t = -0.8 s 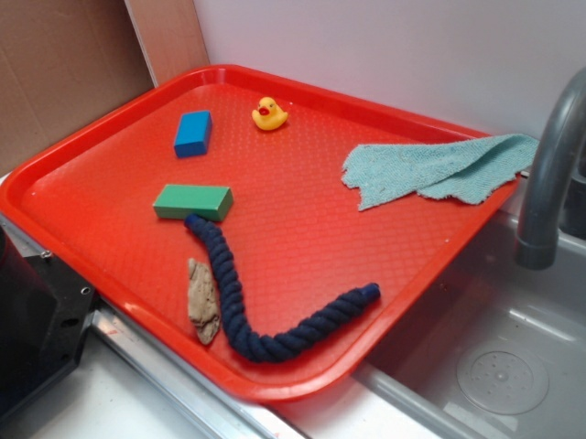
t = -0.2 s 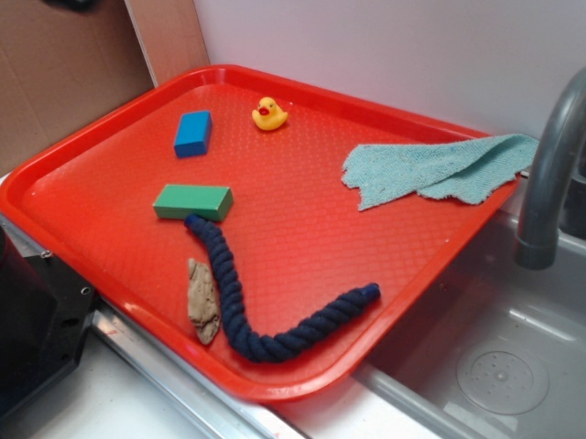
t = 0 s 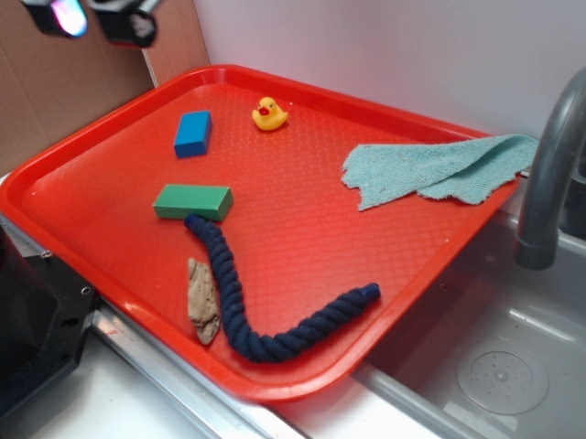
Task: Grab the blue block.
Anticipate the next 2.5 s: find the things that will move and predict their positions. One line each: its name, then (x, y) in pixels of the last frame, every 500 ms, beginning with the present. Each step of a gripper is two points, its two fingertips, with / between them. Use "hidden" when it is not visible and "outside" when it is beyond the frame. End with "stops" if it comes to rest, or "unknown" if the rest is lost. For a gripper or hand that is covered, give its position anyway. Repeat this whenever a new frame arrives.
blue block: (193, 134) (193, 134) (189, 134) (179, 135) (179, 112) (181, 89)
robot's right gripper: (73, 41)/(132, 50) (150, 85)/(213, 77) (198, 131)/(256, 122) (179, 142)/(226, 136) (157, 154)/(199, 152) (181, 74)/(225, 82)

